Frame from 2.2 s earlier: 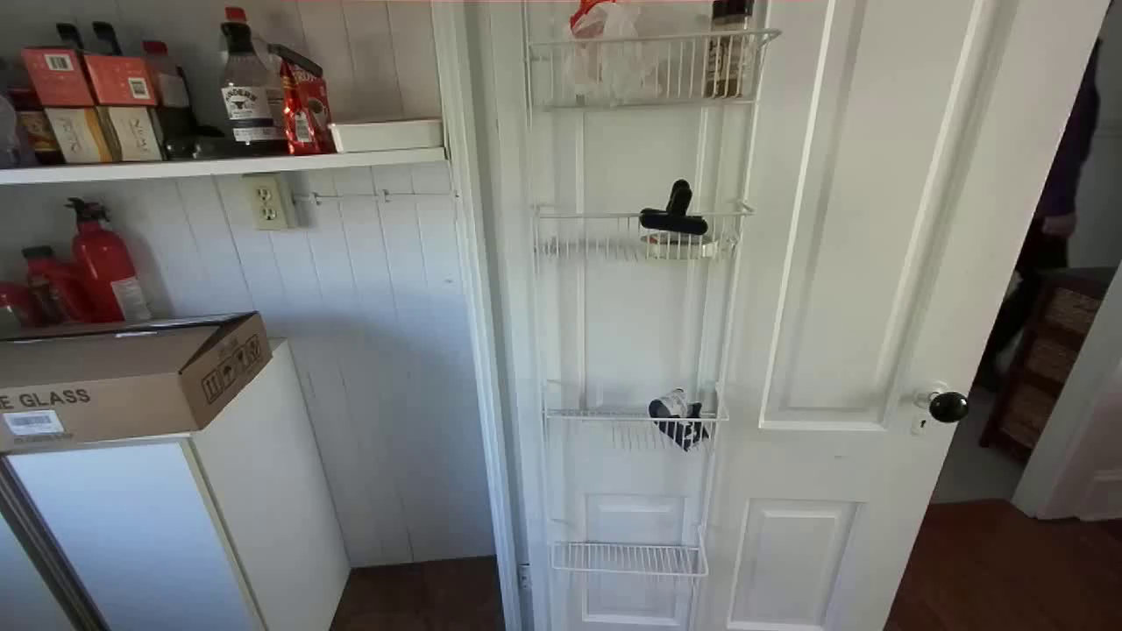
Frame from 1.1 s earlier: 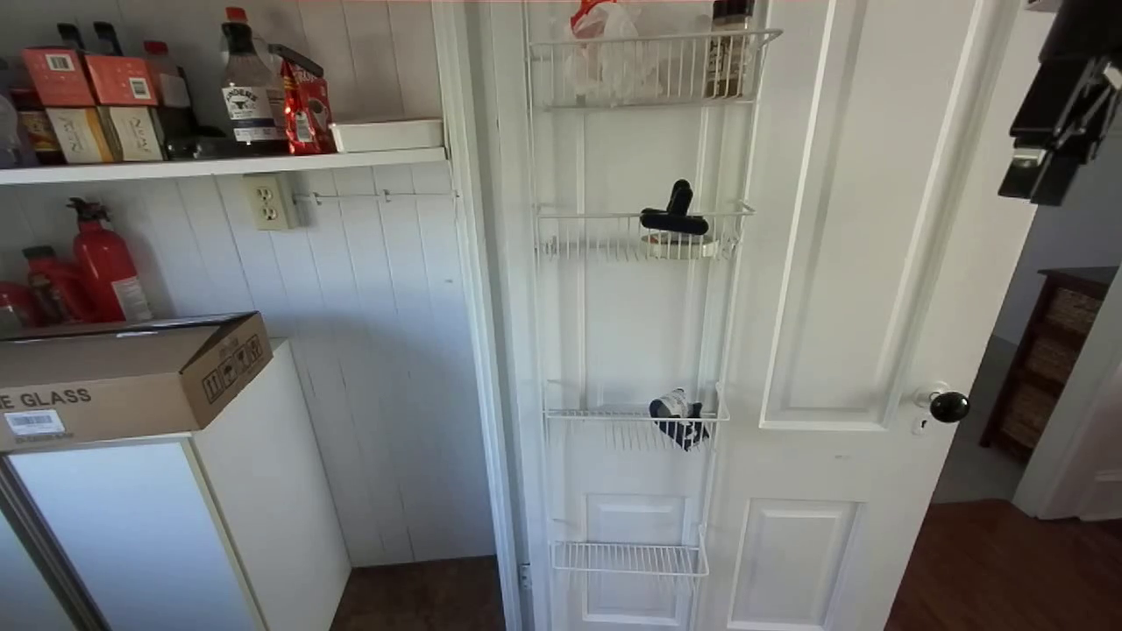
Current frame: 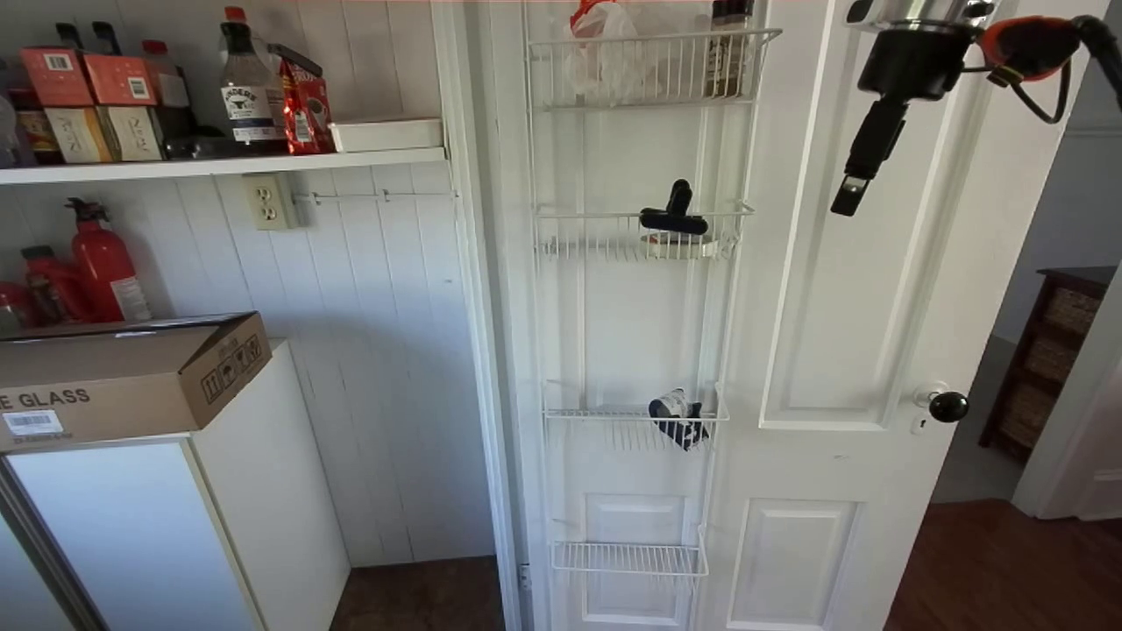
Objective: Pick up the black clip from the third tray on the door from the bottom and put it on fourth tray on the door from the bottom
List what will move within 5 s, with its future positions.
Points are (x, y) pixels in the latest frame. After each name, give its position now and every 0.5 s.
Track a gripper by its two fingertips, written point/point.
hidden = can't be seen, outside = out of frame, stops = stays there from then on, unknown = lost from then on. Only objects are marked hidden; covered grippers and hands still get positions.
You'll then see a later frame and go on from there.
black clip: (675, 212) (675, 212) (675, 212) (675, 212) (675, 212) (675, 212) (675, 212) (675, 212) (675, 211) (675, 207) (675, 188)
gripper: (846, 200)/(839, 212) (802, 175)/(795, 188) (759, 166)/(758, 176) (735, 174)/(743, 187) (722, 182)/(734, 205) (703, 176)/(716, 203) (687, 178)/(701, 205) (679, 184)/(688, 204) (678, 188)/(680, 193) (679, 184)/(680, 187) (680, 159)/(682, 161)

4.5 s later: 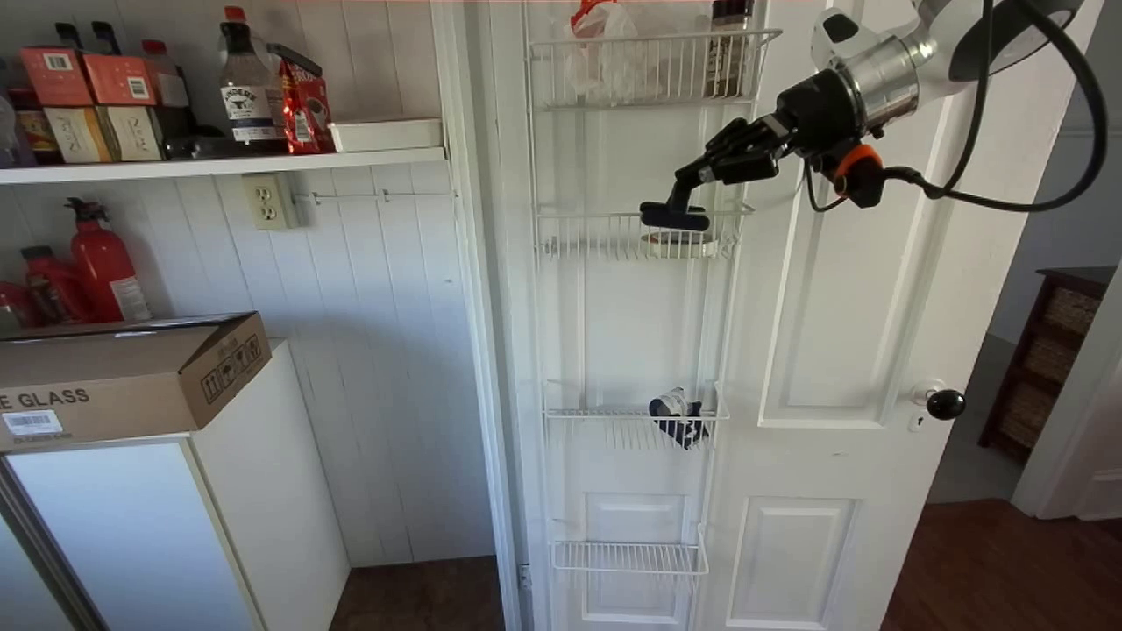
black clip: (675, 207) (675, 187) (706, 165) (739, 143) (740, 75) (727, 21) (705, 9) (688, 14) (675, 25) (668, 34) (668, 34)
gripper: (679, 182)/(680, 185) (681, 159)/(683, 162) (699, 158)/(701, 160) (742, 118)/(745, 119) (751, 41)/(755, 42) outside outside outside outside outside/(674, 0) outside/(683, 1)

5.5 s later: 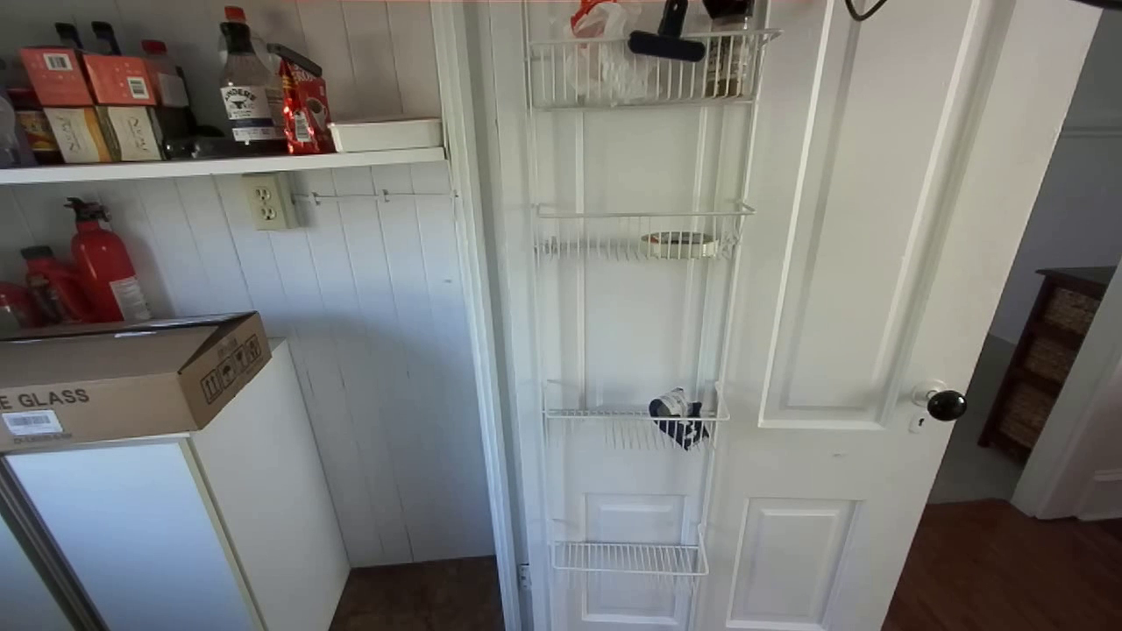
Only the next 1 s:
gripper: outside/(711, 8) outside outside

